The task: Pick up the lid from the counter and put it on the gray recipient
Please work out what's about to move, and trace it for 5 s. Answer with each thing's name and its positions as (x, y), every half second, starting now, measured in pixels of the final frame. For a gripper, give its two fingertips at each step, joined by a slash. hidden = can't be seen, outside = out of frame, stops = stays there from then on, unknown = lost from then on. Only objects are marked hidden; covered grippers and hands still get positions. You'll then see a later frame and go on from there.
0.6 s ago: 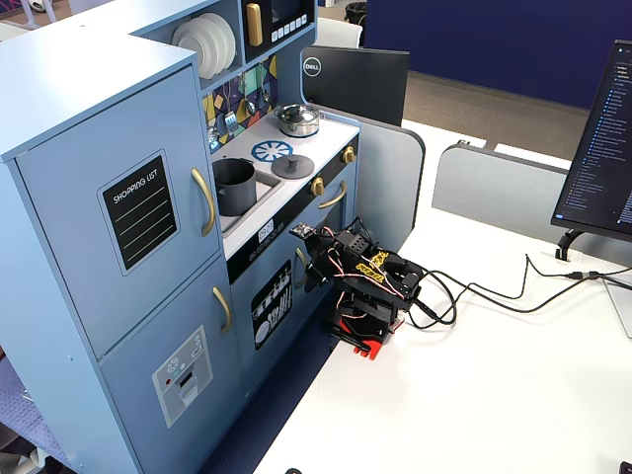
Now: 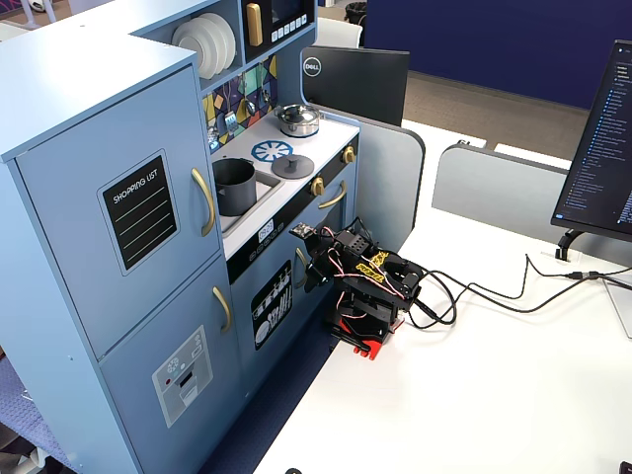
gray round lid with knob: (292, 166) (292, 166) (292, 166) (292, 166) (292, 166) (292, 166) (292, 166) (291, 163) (284, 146) (262, 140) (241, 150)
black robot gripper: (306, 291)/(308, 288) (305, 249)/(307, 246) (303, 207)/(306, 204) (292, 187)/(296, 184) (282, 166)/(285, 164) (279, 162)/(285, 159) (276, 163)/(289, 158) (280, 162)/(287, 157) (276, 145)/(282, 141) (255, 137)/(260, 133) (234, 147)/(239, 142)

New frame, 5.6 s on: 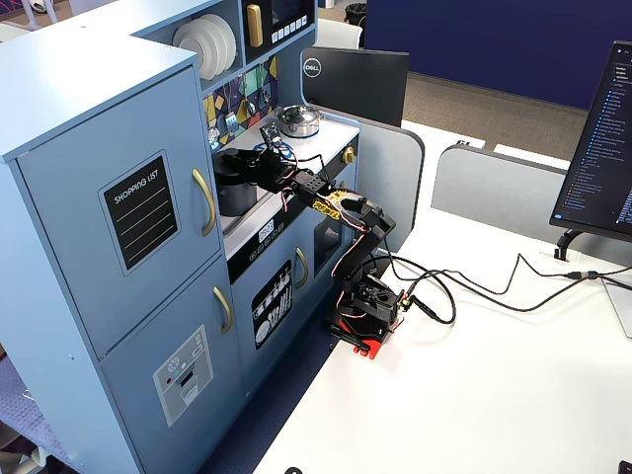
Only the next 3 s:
black robot gripper: (221, 160)/(225, 154) (219, 168)/(223, 163) (218, 170)/(226, 164) (240, 189)/(248, 183) (269, 222)/(275, 216) (298, 283)/(300, 279) (306, 292)/(308, 289)

